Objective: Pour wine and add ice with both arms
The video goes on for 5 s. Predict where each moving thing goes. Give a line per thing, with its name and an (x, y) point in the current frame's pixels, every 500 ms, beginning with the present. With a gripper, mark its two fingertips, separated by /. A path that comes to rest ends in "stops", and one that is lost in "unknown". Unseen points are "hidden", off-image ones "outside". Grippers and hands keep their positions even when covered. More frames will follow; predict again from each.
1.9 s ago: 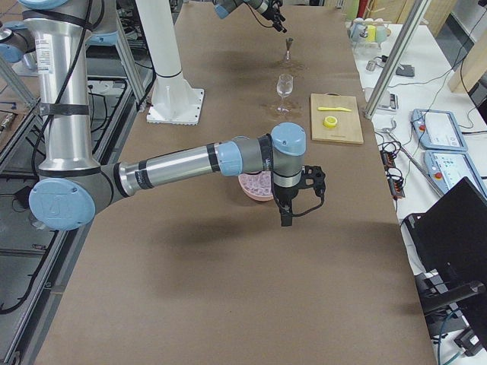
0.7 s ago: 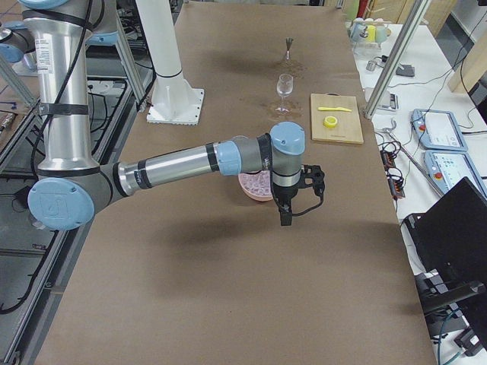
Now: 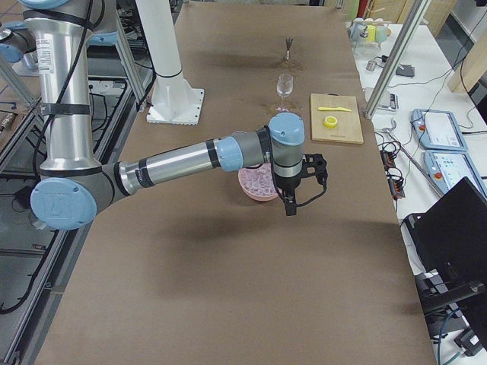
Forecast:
clear ice cube: (264, 182) (264, 182) (264, 182) (264, 182) (264, 182) (264, 182) (264, 182) (266, 175) (270, 162) (274, 149) (278, 120)
robot's right gripper: (285, 190)/(290, 214) (276, 155)/(275, 174) (265, 151)/(265, 167) (267, 166)/(268, 181) (267, 172)/(268, 180) (267, 174)/(267, 182) (265, 173)/(266, 181) (265, 175)/(265, 182) (265, 176)/(265, 181) (270, 154)/(271, 158) (285, 101)/(286, 105)

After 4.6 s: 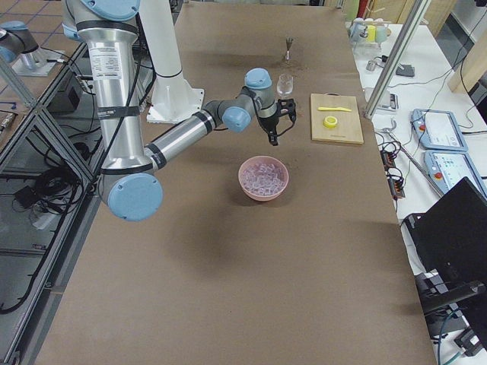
clear ice cube: (275, 145) (279, 112) (282, 81) (282, 80) (283, 78) (284, 77) (285, 79) (285, 85) (285, 88) stops
robot's right gripper: (275, 141)/(276, 145) (284, 91)/(285, 96) (282, 77)/(283, 81) (281, 77)/(282, 81) (282, 76)/(283, 80) (285, 74)/(285, 77) (285, 75)/(285, 78) (283, 73)/(285, 79) (282, 68)/(285, 78) (290, 74)/(295, 86) (298, 104)/(305, 119)

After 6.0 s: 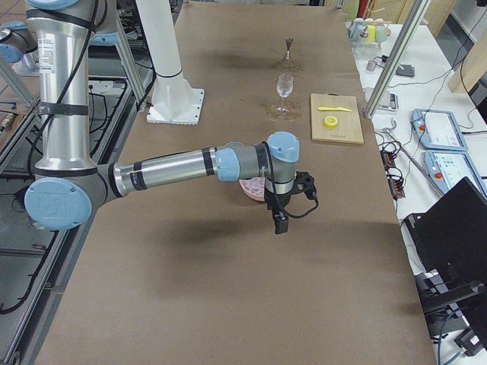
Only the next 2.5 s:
robot's right gripper: (271, 209)/(279, 232) (262, 226)/(267, 250) (263, 227)/(268, 251) (264, 224)/(270, 248) (265, 221)/(271, 245) (264, 220)/(271, 244)

